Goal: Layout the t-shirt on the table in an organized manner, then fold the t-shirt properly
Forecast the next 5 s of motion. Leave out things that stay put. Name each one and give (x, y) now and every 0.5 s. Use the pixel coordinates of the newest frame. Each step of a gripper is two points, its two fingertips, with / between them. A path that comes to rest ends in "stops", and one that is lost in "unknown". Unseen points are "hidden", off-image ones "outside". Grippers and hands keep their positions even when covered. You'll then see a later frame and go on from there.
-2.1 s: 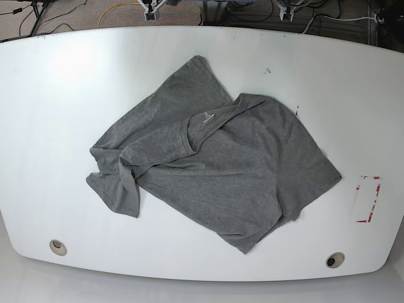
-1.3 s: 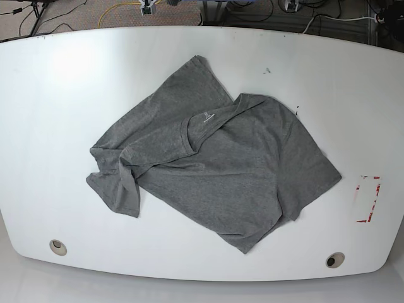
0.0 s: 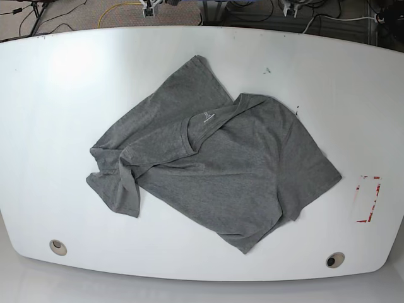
robot's left gripper: outside outside outside outside (340, 23)/(329, 21) (351, 60)/(334, 58) (367, 88)/(342, 87) (376, 98)/(351, 99) (373, 97)/(348, 97) stops
robot's right gripper: (169, 2)/(161, 2) outside outside outside (149, 5)/(139, 6) (133, 39)/(124, 40) (144, 89)/(117, 92) (174, 144)/(148, 153) (193, 151)/(171, 161) (190, 149)/(168, 158) (189, 150)/(170, 157)

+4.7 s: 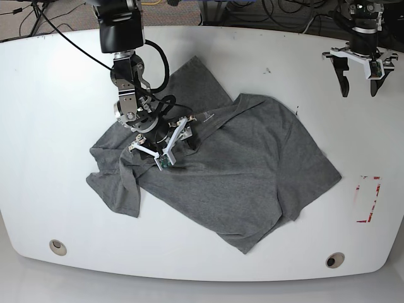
robot's left gripper: (373, 97)/(348, 97) (372, 97)/(348, 98) (372, 98)/(347, 98) (369, 101)/(345, 102) (369, 126)/(346, 129) (371, 168)/(350, 175) (365, 173)/(347, 181) (354, 171)/(336, 179) stops
robot's right gripper: (190, 150)/(168, 158) (184, 152)/(175, 155) (181, 151)/(179, 152) (182, 155)/(179, 157) (168, 166)/(164, 168) (151, 173)/(147, 174) (147, 172)/(144, 173) (174, 155)/(155, 162) (199, 136)/(170, 149) (195, 133)/(168, 145) (181, 139)/(179, 140)

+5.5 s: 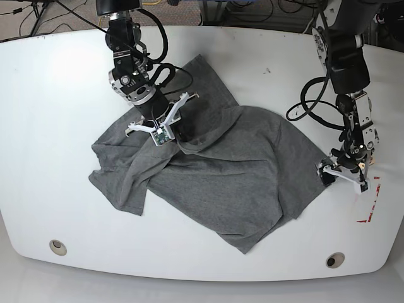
gray t-shirt: (217, 158) (217, 158) (217, 158) (218, 158) (224, 161) (230, 164) (240, 187) (252, 228) (251, 230) (236, 197) (220, 163)
robot's left gripper: (353, 175)/(329, 185) (348, 177)/(324, 187) (333, 179)/(326, 181) (335, 172)/(334, 173) (356, 180)/(355, 180) (379, 219)/(378, 219) outside outside outside (354, 243)/(353, 243) (310, 180)/(308, 180)
robot's right gripper: (183, 143)/(181, 144) (183, 143)/(181, 144) (183, 144)/(180, 146) (180, 145)/(178, 146) (158, 154)/(155, 155) (142, 202)/(139, 203) (137, 267)/(134, 268) outside outside (94, 244)/(91, 246) (107, 185)/(104, 186)

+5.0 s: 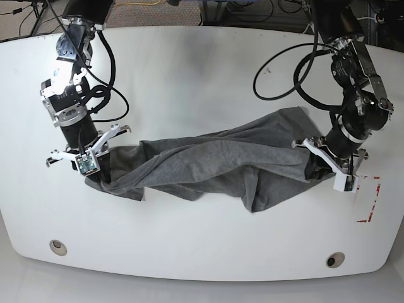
gray t-shirt: (220, 163) (222, 157) (222, 156) (222, 156) (222, 156) (222, 156) (229, 159) (237, 164) (246, 168) (239, 206) (228, 248)
robot's left gripper: (310, 180)/(308, 180) (312, 155)/(282, 149) (358, 173)/(333, 179) (360, 163)/(340, 173) (345, 163)/(323, 171) (336, 172)/(323, 180) (323, 176)/(323, 177) (336, 185)/(335, 186) (369, 211)/(368, 211) (401, 276)/(400, 277) outside
robot's right gripper: (107, 185)/(104, 186) (116, 176)/(113, 177) (116, 176)/(113, 177) (117, 172)/(114, 173) (121, 172)/(119, 172) (120, 172)/(117, 172) (120, 171)/(117, 172) (121, 168)/(118, 169) (109, 185)/(106, 186) (79, 247)/(76, 248) outside

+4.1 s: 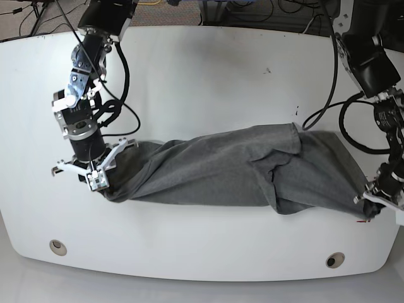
gray t-shirt: (247, 172) (236, 214) (226, 256) (216, 277) (213, 211) (234, 162) (239, 144) (240, 136) (240, 133) stops
robot's left gripper: (374, 223)/(373, 224) outside outside outside (403, 257)/(402, 257) (398, 178)/(397, 178) (399, 132)/(398, 132) (397, 116)/(396, 116) (400, 105)/(385, 103) (395, 154)/(379, 154) (361, 197)/(346, 199)
robot's right gripper: (107, 196)/(104, 197) (69, 262)/(66, 262) outside (23, 296)/(20, 297) (61, 201)/(58, 202) (105, 133)/(103, 133) (116, 102)/(113, 103) (121, 88)/(119, 89) (121, 85)/(119, 85) (122, 84)/(119, 85) (126, 87)/(124, 88)

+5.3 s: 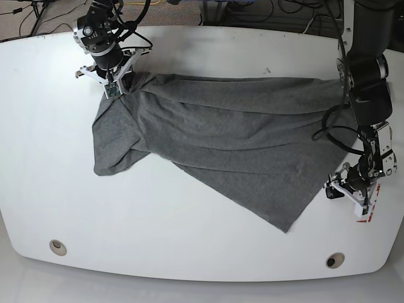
gray t-shirt: (240, 133) (240, 133) (245, 128) (255, 119) (263, 109) (264, 103) stops
robot's left gripper: (344, 196)/(330, 198) (327, 191)/(312, 193) (308, 185)/(307, 185) (354, 155)/(354, 155) (371, 128)/(370, 128) (380, 155)/(364, 153) (365, 164)/(350, 164) (358, 167)/(344, 168) (366, 170)/(351, 170) (370, 166)/(355, 166) (368, 162)/(353, 162)
robot's right gripper: (126, 87)/(123, 88) (126, 87)/(124, 88) (129, 90)/(126, 90) (129, 90)/(126, 90) (129, 93)/(127, 94) (129, 95)/(126, 96) (129, 96)/(126, 96) (129, 98)/(126, 99) (128, 102)/(126, 103) stops

